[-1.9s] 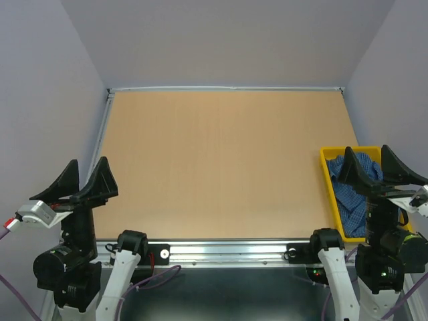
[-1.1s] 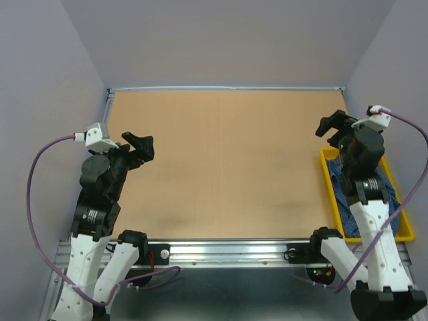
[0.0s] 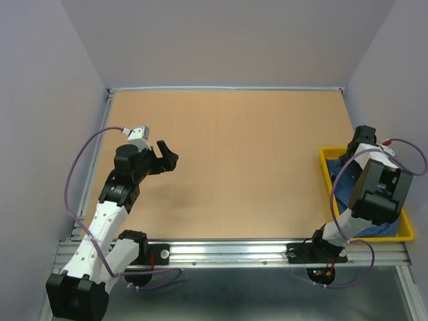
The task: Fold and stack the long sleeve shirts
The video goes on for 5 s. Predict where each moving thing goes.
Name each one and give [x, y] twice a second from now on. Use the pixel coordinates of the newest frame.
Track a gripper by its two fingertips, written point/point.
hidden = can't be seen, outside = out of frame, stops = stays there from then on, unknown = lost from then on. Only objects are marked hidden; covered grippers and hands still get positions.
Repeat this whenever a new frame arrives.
blue checked long sleeve shirt: [362, 197] [361, 182] [349, 110] [237, 113] [211, 140] [202, 148] [202, 148] [204, 148] [207, 145] [211, 138] [208, 150]
robot's left gripper: [157, 158]/[177, 156] [157, 157]/[177, 155] [157, 157]/[177, 155] [155, 156]/[175, 154] [156, 158]/[175, 154] [158, 162]/[175, 153] [156, 156]/[171, 144] [164, 152]/[170, 147] [145, 107]/[145, 107] [145, 118]/[161, 113] [140, 156]/[158, 144]
robot's right gripper: [350, 169]/[362, 186] [361, 173]/[361, 174] [367, 88]/[367, 88] [237, 106]/[255, 106] [263, 137]/[281, 139] [248, 140]/[262, 149] [241, 136]/[252, 147] [248, 142]/[248, 142] [288, 85]/[288, 85] [286, 86]/[307, 91] [237, 154]/[255, 152]

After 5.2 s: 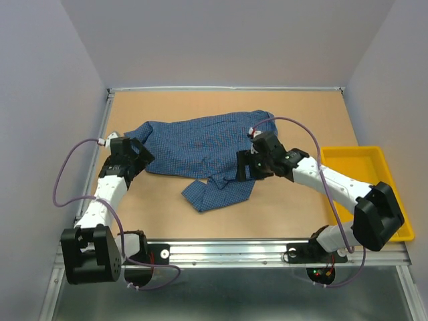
blue checked long sleeve shirt: [207, 154] [207, 154] [207, 154] [207, 154] [207, 154] [207, 154] [207, 154] [205, 155] [204, 155] [206, 147] [202, 87]
robot's left gripper: [134, 171]/[150, 157] [137, 176]/[147, 161] [137, 167]/[144, 155] [133, 165]/[139, 155] [134, 162]/[140, 154] [139, 160]/[140, 159] [134, 167]/[134, 167] [123, 168]/[123, 168] [116, 168]/[116, 168] [106, 128]/[106, 128] [88, 23]/[88, 23]
robot's right gripper: [238, 176]/[255, 173] [249, 169]/[266, 170] [254, 163]/[269, 166] [255, 161]/[269, 164] [255, 159]/[270, 162] [256, 158]/[270, 162] [255, 165]/[268, 170] [254, 163]/[265, 167] [257, 164]/[263, 166] [264, 132]/[264, 132] [298, 28]/[298, 28]

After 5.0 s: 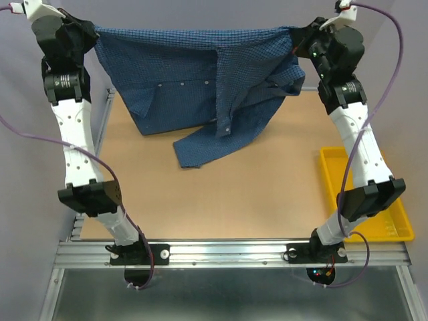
blue checked long sleeve shirt: [202, 87] [202, 83] [199, 87] [201, 92] [214, 100] [221, 123] [221, 126] [221, 126] [221, 126] [220, 126] [220, 134]
robot's left gripper: [89, 23]/[89, 23] [77, 13]/[77, 13] [73, 13]/[73, 13] [102, 14]/[102, 14] [88, 10]/[88, 10] [132, 128]/[132, 128] [137, 121]/[139, 119] [135, 133]/[152, 123] [132, 147]/[152, 138] [129, 148]/[149, 139] [124, 149]/[144, 139]
robot's right gripper: [296, 28]/[296, 28] [305, 33]/[305, 33] [308, 23]/[308, 23] [279, 13]/[279, 13] [319, 8]/[319, 8] [278, 122]/[278, 122] [278, 112]/[283, 113] [255, 145]/[273, 143] [254, 178]/[270, 171] [262, 178]/[262, 178] [254, 175]/[254, 175]

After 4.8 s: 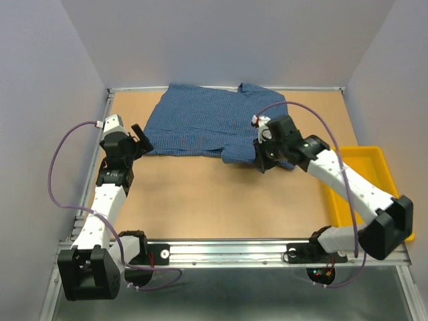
blue checked long sleeve shirt: [220, 124] [221, 152] [221, 158] stops
robot's left gripper: [127, 148]/[147, 139] [121, 148]/[142, 138] [131, 152]/[151, 142] [131, 165]/[148, 153] [133, 171]/[150, 159] [138, 179]/[152, 166] [156, 173]/[168, 162] [161, 135]/[176, 125] [142, 183]/[153, 171] [152, 179]/[158, 172] [155, 177]/[155, 177]
robot's right gripper: [254, 166]/[254, 166] [262, 212]/[267, 203] [259, 161]/[275, 160] [267, 146]/[279, 148] [273, 125]/[287, 128] [277, 141]/[293, 147] [281, 154]/[296, 160] [282, 152]/[299, 158] [281, 154]/[296, 159] [279, 176]/[293, 183] [279, 191]/[284, 194]

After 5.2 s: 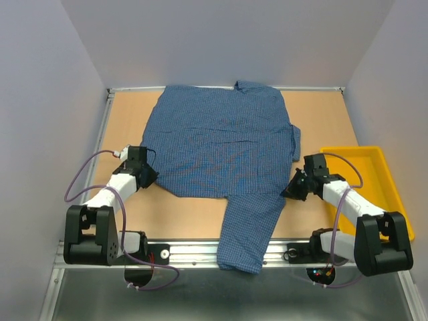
blue checked long sleeve shirt: [222, 158] [221, 152] [221, 148] stops
robot's left gripper: [154, 179]/[154, 179] [143, 165]/[143, 165] [146, 150]/[152, 147] [142, 138]/[160, 129] [136, 166]/[150, 154] [141, 162]/[151, 152] [145, 146]/[151, 138] [148, 128]/[155, 119] [139, 139]/[153, 126] [137, 162]/[151, 149] [139, 167]/[153, 154]
robot's right gripper: [280, 194]/[280, 194] [282, 174]/[282, 174] [278, 162]/[278, 162] [277, 149]/[286, 154] [275, 168]/[289, 174] [273, 183]/[286, 189] [272, 183]/[286, 189] [272, 183]/[286, 189] [270, 184]/[283, 189] [267, 188]/[279, 193] [263, 207]/[277, 210]

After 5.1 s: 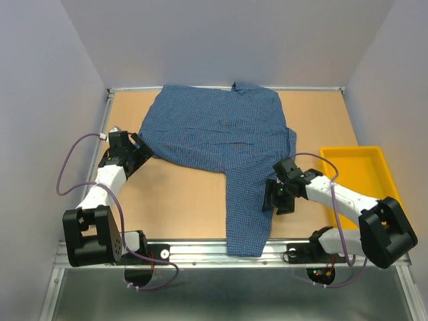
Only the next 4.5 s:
blue checked long sleeve shirt: [221, 144] [221, 144] [220, 137] [219, 128] [219, 127] [219, 127] [219, 127] [219, 127] [219, 133] [218, 140]
robot's left gripper: [138, 166]/[152, 153] [137, 166]/[152, 153] [137, 163]/[152, 150] [138, 159]/[152, 146] [139, 162]/[153, 149] [138, 161]/[150, 149] [139, 159]/[149, 147] [136, 157]/[144, 146] [140, 150]/[140, 150] [138, 169]/[139, 169]
robot's right gripper: [262, 211]/[276, 214] [262, 215]/[262, 215] [257, 158]/[257, 158] [260, 112]/[260, 112] [267, 108]/[270, 110] [272, 127]/[285, 134] [277, 160]/[290, 168] [275, 160]/[285, 169] [284, 166]/[284, 166] [290, 167]/[290, 167]

